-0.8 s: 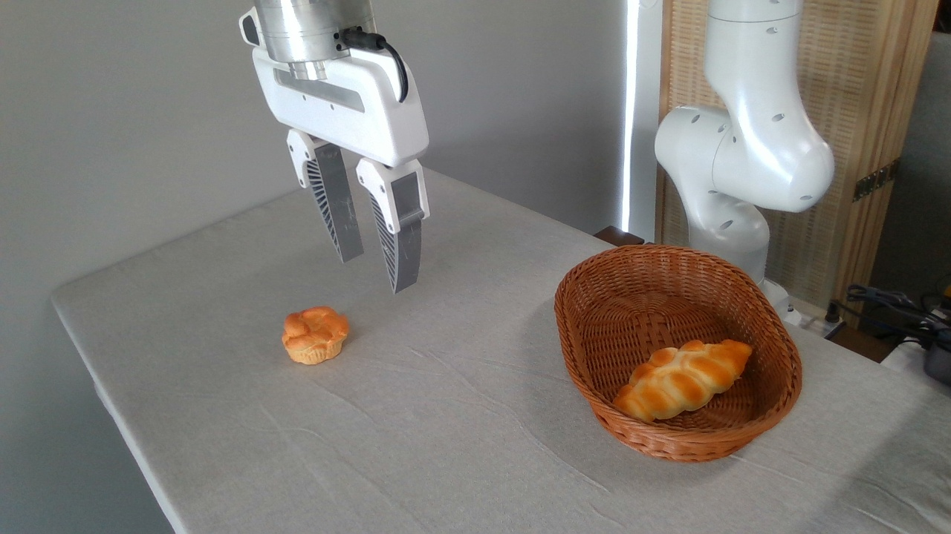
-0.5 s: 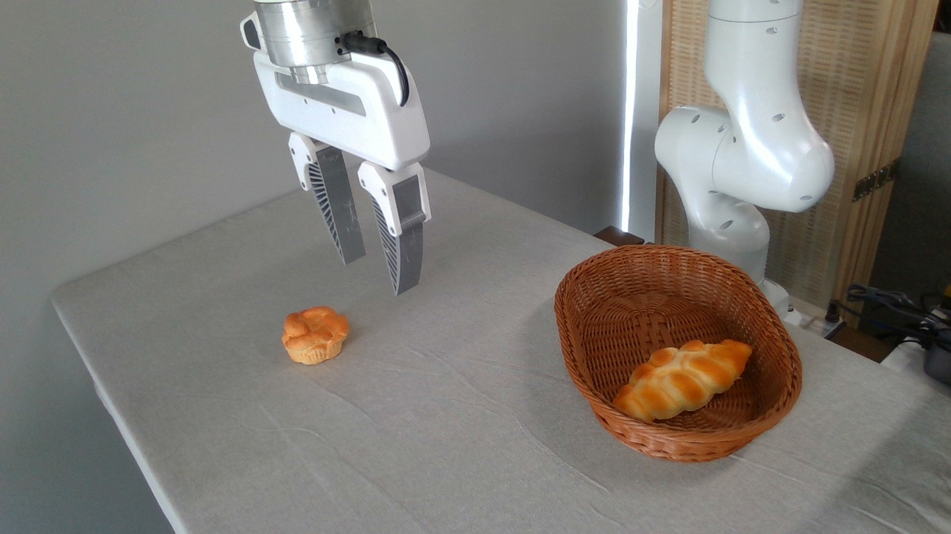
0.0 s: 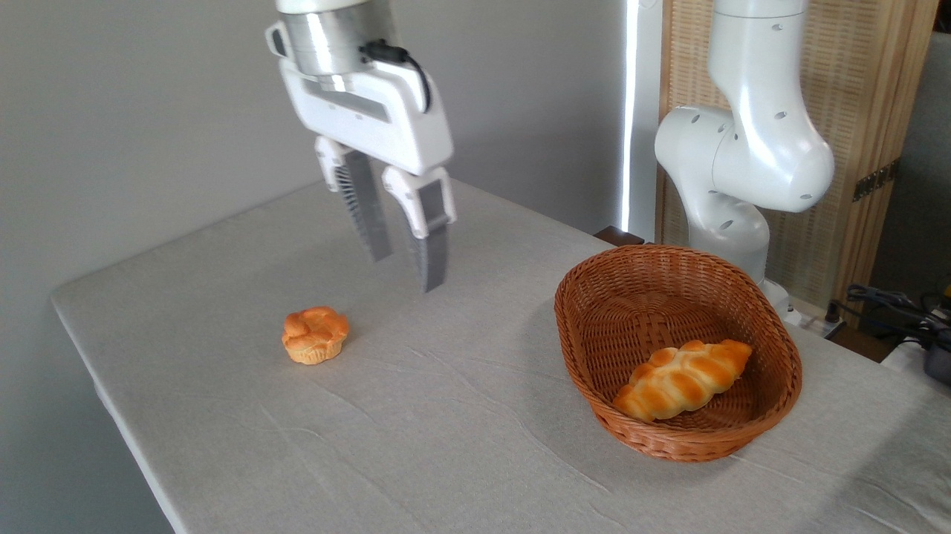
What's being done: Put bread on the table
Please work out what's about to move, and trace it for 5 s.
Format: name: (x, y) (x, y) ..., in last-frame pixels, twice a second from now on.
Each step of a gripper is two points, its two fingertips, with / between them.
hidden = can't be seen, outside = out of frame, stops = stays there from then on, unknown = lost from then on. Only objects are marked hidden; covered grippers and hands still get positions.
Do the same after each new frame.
braided bread loaf: (682, 380) (682, 380) (682, 380) (682, 380) (682, 380) (682, 380) (681, 380) (612, 303) (438, 267) (357, 353) (366, 368)
robot gripper: (382, 257)/(434, 288) (526, 281)/(572, 322) (650, 308)/(692, 356) (686, 339)/(732, 390) (684, 356)/(724, 400) (681, 360)/(719, 405) (688, 372)/(704, 392) (618, 288)/(629, 303) (450, 258)/(456, 270) (369, 340)/(376, 355) (367, 330)/(379, 360)

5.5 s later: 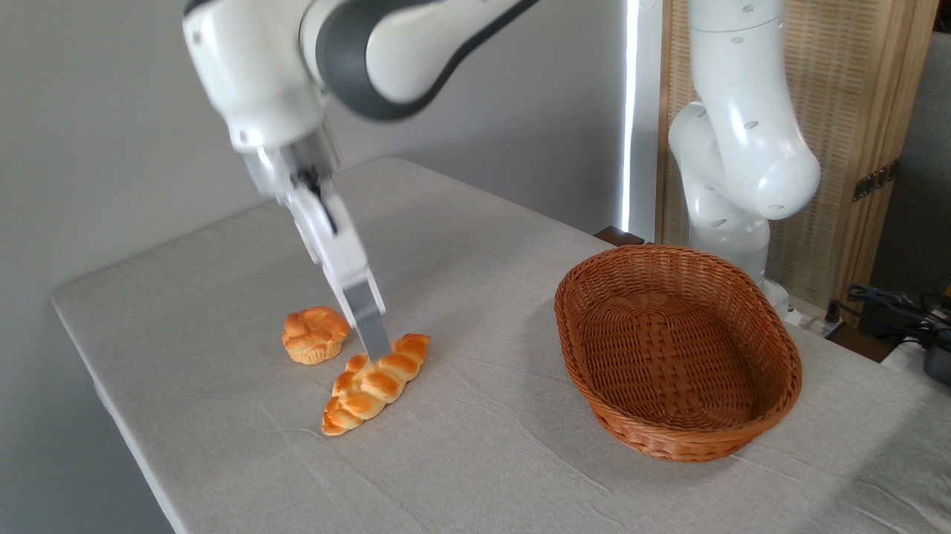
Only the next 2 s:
robot gripper: (366, 320)/(382, 365) (331, 205)/(373, 240) (349, 231)/(403, 268) (356, 234)/(409, 270) (363, 238)/(415, 271)

